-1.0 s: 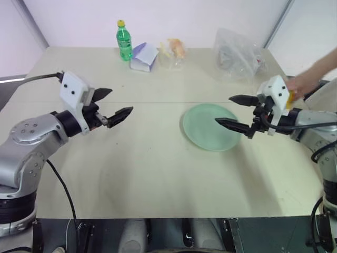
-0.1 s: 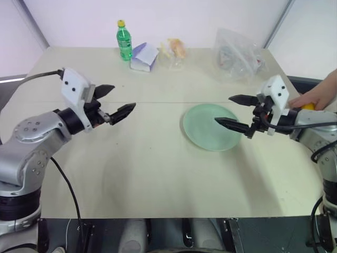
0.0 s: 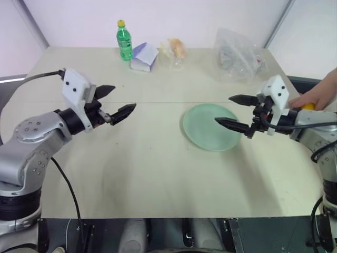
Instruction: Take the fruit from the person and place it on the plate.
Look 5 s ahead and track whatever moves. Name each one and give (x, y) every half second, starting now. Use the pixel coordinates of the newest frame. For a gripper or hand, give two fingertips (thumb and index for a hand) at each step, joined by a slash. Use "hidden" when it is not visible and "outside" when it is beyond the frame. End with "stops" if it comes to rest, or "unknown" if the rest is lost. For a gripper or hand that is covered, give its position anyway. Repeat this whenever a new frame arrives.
yellow banana: (308, 115) (298, 95) (143, 33) (138, 35) (138, 35) (137, 36) (185, 63) (206, 103) (213, 120) (217, 126) (217, 126)
left gripper: (115, 87)/(136, 104) (116, 87)/(137, 104) (120, 77)/(141, 93) (128, 53)/(148, 52) (133, 46)/(151, 45) (137, 51)/(150, 49) (182, 75)/(192, 74) (206, 108)/(213, 108) (212, 114)/(221, 115) (195, 105)/(208, 115) (171, 88)/(185, 109)
right gripper: (229, 99)/(214, 119) (229, 99)/(214, 119) (227, 95)/(212, 115) (221, 90)/(206, 111) (223, 90)/(207, 111) (226, 90)/(210, 110) (242, 91)/(223, 111) (255, 94)/(232, 114) (254, 95)/(232, 114) (249, 97)/(228, 117) (246, 102)/(227, 121)
human hand: (316, 111)/(289, 105) (303, 88)/(285, 82) (153, 25)/(131, 20) (148, 31)/(127, 20) (148, 31)/(127, 18) (147, 29)/(122, 12) outside outside outside (315, 116)/(300, 103) (316, 117)/(299, 103)

